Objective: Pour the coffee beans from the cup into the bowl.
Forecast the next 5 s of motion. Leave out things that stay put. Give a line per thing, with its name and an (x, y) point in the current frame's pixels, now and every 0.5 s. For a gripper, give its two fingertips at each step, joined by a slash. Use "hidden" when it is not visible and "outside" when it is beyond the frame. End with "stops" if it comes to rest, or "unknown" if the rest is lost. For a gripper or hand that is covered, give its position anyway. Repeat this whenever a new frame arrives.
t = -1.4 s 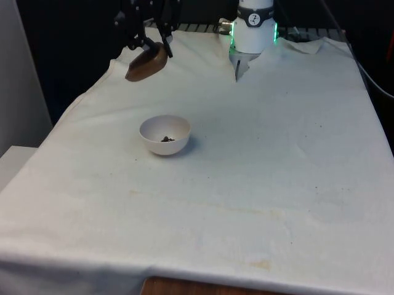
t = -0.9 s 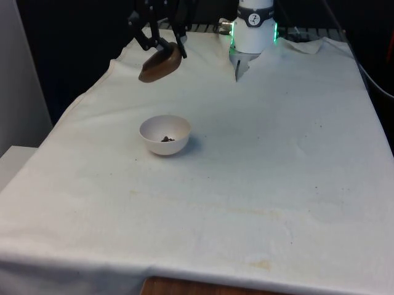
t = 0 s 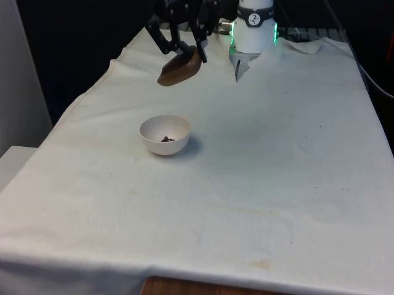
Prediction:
brown wooden cup: (180, 68) (198, 74) (216, 85) (225, 96) (234, 107) (239, 116) (238, 121) (236, 126) (243, 134) (250, 142) (255, 147)
black two-finger gripper: (190, 55)/(205, 62) (208, 62)/(223, 69) (227, 73)/(241, 80) (236, 85)/(249, 92) (245, 98)/(258, 105) (251, 108)/(263, 115) (249, 113)/(262, 121) (248, 119)/(259, 128) (255, 127)/(266, 136) (263, 135)/(273, 145) (268, 141)/(277, 150)

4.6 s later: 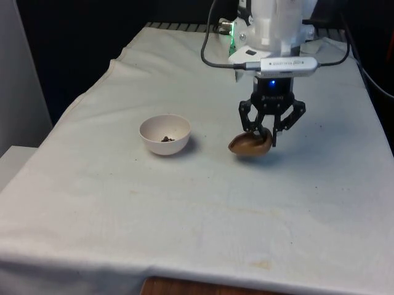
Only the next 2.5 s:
brown wooden cup: (251, 143) (256, 148) (260, 152) (264, 157) stops
black two-finger gripper: (264, 137)/(274, 146) (268, 142)/(278, 151) (273, 147)/(283, 155) (266, 149)/(295, 155) (267, 139)/(312, 141) (273, 128)/(321, 129)

